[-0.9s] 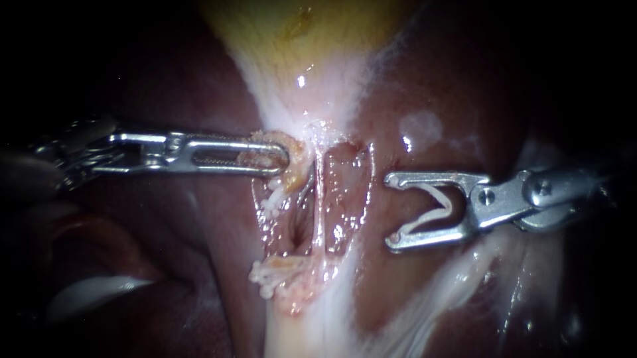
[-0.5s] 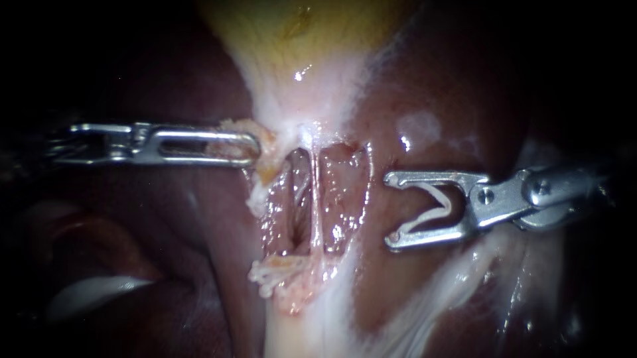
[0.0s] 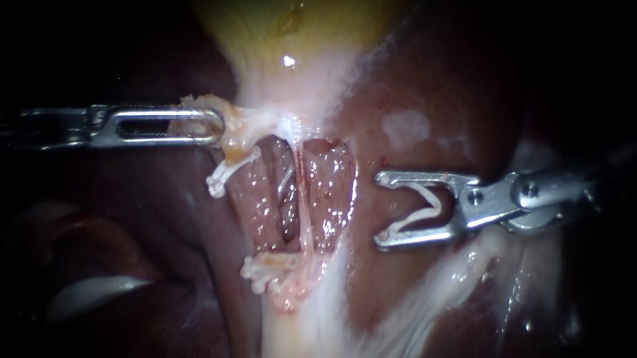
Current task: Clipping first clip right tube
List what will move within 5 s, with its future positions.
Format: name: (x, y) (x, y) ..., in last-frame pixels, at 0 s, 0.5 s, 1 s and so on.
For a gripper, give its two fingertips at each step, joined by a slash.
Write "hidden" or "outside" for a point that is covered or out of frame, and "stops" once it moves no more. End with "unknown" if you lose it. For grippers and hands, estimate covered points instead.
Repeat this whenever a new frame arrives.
white surgical clip: (412, 209) (376, 225) (340, 232) (319, 233) (310, 233) (304, 236) (305, 248) (306, 262) (303, 268) (298, 273) (295, 275)
right gripper: (377, 178)/(377, 241) (344, 200)/(340, 254) (309, 212)/(305, 258) (289, 212)/(285, 257) (282, 215)/(277, 256) (276, 221)/(273, 259) (273, 233)/(276, 273) (271, 246)/(277, 287) (268, 257)/(273, 292) (265, 265)/(268, 287) (263, 270)/(266, 284)

